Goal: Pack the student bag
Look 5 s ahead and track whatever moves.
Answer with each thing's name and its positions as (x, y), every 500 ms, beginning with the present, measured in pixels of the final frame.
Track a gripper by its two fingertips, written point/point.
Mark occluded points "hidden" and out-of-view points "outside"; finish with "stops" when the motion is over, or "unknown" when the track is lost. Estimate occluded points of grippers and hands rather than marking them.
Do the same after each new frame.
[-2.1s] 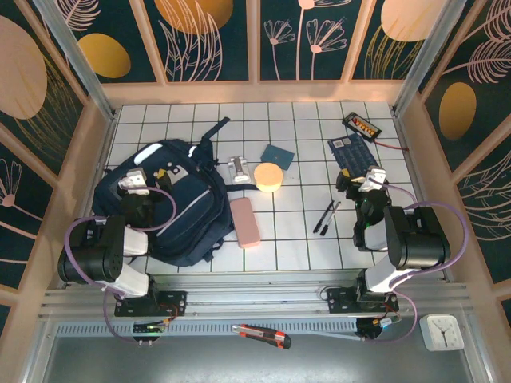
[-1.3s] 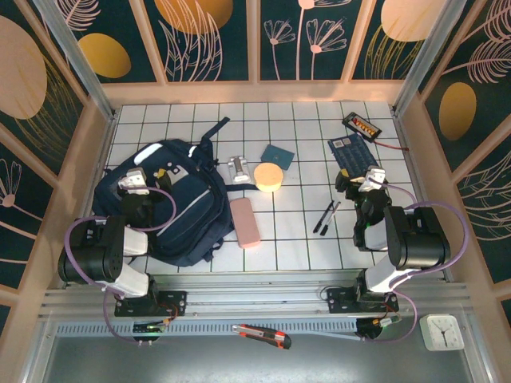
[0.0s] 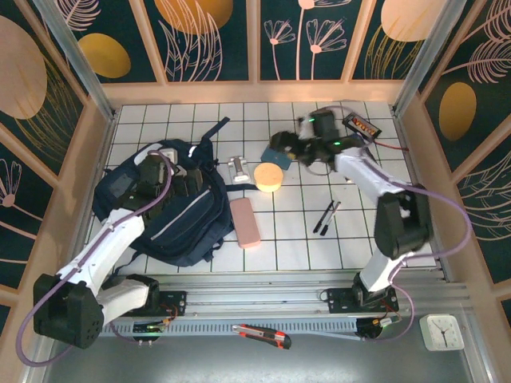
navy blue backpack: (166, 201) (166, 201) (165, 199) (163, 197) (173, 166) (177, 150) (179, 153) (180, 158) (181, 164) stops
robot's left gripper: (165, 177)/(193, 175) (156, 197)/(184, 188) (154, 198)/(182, 190) (157, 195)/(186, 190) (162, 157)/(193, 156) (173, 163)/(200, 162) (194, 167)/(195, 167) (187, 165)/(188, 165) (187, 173)/(188, 173) stops
robot's right gripper: (271, 145)/(289, 154) (216, 192)/(230, 196) (210, 198)/(221, 202) (211, 189)/(211, 189) (213, 132)/(214, 133) (201, 127)/(202, 127) (206, 137)/(207, 137) (207, 133)/(212, 139) (228, 128)/(236, 133) (258, 132)/(267, 129) (258, 136)/(266, 128)

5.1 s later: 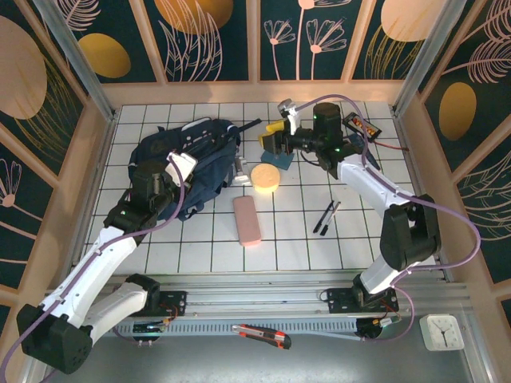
navy blue backpack: (182, 165) (183, 166) (183, 166) (182, 166) (181, 165) (181, 165) (181, 165) (182, 165) (184, 165) (189, 165) (197, 164)
robot's left gripper: (185, 170)/(186, 170) (187, 171)/(188, 171) (185, 170)/(186, 171) (185, 170)/(185, 171) (181, 167)/(182, 167) (181, 167)/(182, 167) (180, 166)/(181, 167) (179, 167)/(180, 167) (184, 168)/(184, 169) (186, 171)/(187, 172) (196, 170)/(196, 170)
robot's right gripper: (259, 138)/(266, 129) (263, 145)/(267, 135) (247, 160)/(249, 150) (241, 157)/(242, 148) (238, 158)/(238, 150) (235, 156)/(235, 152) (235, 154)/(235, 154) (237, 159)/(237, 159) (232, 166)/(232, 166) (242, 169)/(242, 169) (235, 180)/(235, 180)

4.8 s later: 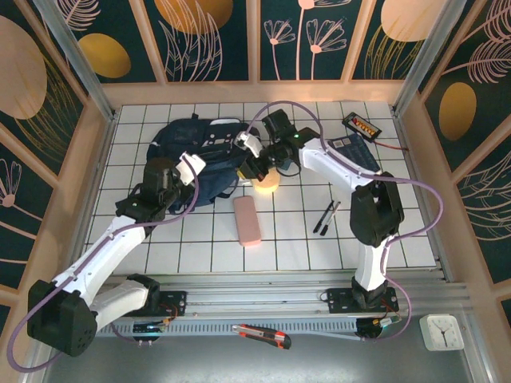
navy blue backpack: (196, 164) (198, 165) (199, 168) (204, 174) (207, 177) (207, 177) (206, 175) (207, 174) (210, 181) (207, 182) (204, 182)
robot's left gripper: (190, 169)/(190, 170) (200, 171)/(200, 172) (197, 167)/(210, 176) (214, 155)/(229, 165) (239, 161)/(252, 172) (245, 173)/(257, 183) (252, 170)/(253, 170) (257, 94)/(257, 94) (235, 127)/(249, 128) (227, 157)/(245, 159) (244, 168)/(261, 173)
robot's right gripper: (239, 174)/(239, 174) (220, 184)/(220, 184) (221, 188)/(221, 188) (248, 202)/(248, 202) (249, 201)/(249, 200) (247, 199)/(247, 199) (248, 195)/(248, 195) (240, 188)/(240, 188) (259, 198)/(259, 197) (247, 201)/(247, 201) (244, 200)/(244, 200)

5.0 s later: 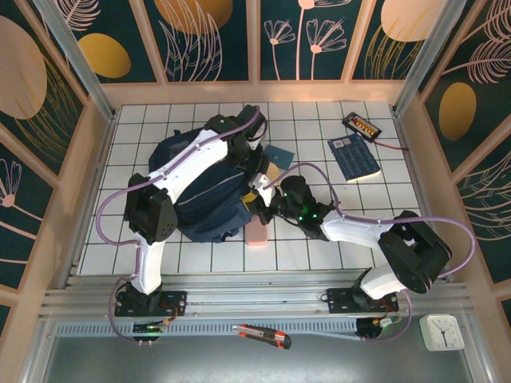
navy blue backpack: (204, 182) (204, 182) (204, 182) (207, 160) (207, 157) (205, 157) (200, 153) (199, 153) (201, 158) (203, 162) (200, 159)
robot's left gripper: (243, 166)/(260, 170) (241, 180)/(255, 185) (246, 187)/(247, 187) (247, 137)/(248, 137) (233, 122)/(233, 122) (220, 104)/(221, 104) (205, 98)/(206, 98) (213, 99)/(213, 99) (225, 112)/(225, 112) (206, 114)/(222, 114) (165, 170)/(197, 166)
robot's right gripper: (244, 200)/(244, 200) (245, 201)/(245, 201) (242, 201)/(243, 200) (239, 171)/(239, 171) (239, 165)/(239, 164) (244, 153)/(244, 153) (223, 222)/(223, 222) (231, 172)/(243, 158) (224, 132)/(235, 130) (213, 139)/(215, 140) (219, 145)/(219, 146)

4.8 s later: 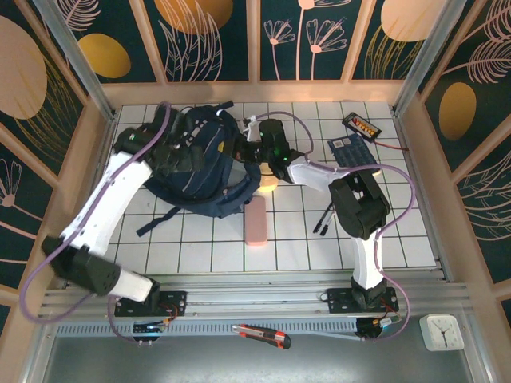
navy blue backpack: (201, 162) (198, 152) (195, 147) (195, 148) (197, 149) (203, 153) (211, 154) (218, 153) (220, 153) (213, 153) (210, 152)
robot's left gripper: (162, 164)/(195, 161) (187, 182)/(208, 175) (186, 177)/(201, 172) (187, 171)/(199, 168) (194, 170)/(194, 169) (182, 170)/(183, 170) (170, 184)/(170, 184) (185, 162)/(208, 161) (188, 159)/(209, 158) (188, 180)/(204, 175) (180, 166)/(210, 160)
robot's right gripper: (220, 148)/(221, 148) (204, 125)/(205, 126) (198, 115)/(200, 116) (198, 116)/(199, 117) (198, 116)/(199, 117) (222, 129)/(223, 130) (238, 119)/(239, 119) (224, 115)/(225, 116) (219, 116)/(220, 117) (209, 115)/(210, 116) (201, 117)/(202, 118)

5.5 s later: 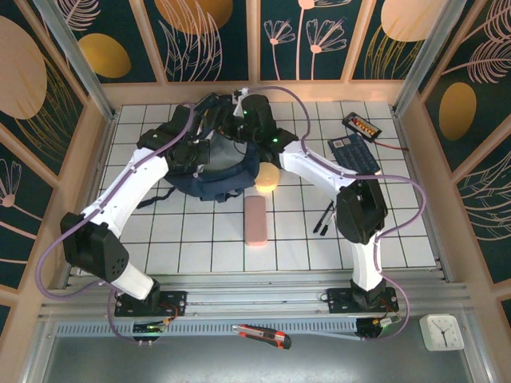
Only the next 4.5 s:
navy blue backpack: (209, 152) (209, 151) (208, 149) (203, 147) (200, 148) (198, 151) (197, 154) stops
robot's left gripper: (199, 155)/(200, 155) (204, 147)/(205, 147) (206, 145)/(207, 145) (188, 134)/(189, 133) (156, 120)/(157, 120) (169, 130)/(170, 129) (176, 131)/(177, 131) (177, 136)/(178, 135) stops
robot's right gripper: (204, 117)/(210, 121) (246, 132)/(263, 143) (238, 162)/(254, 174) (239, 182)/(243, 183) (237, 179)/(245, 179) (277, 132)/(295, 142) (353, 165)/(363, 184) (364, 153)/(377, 167) (363, 157)/(380, 165) (365, 154)/(384, 161)

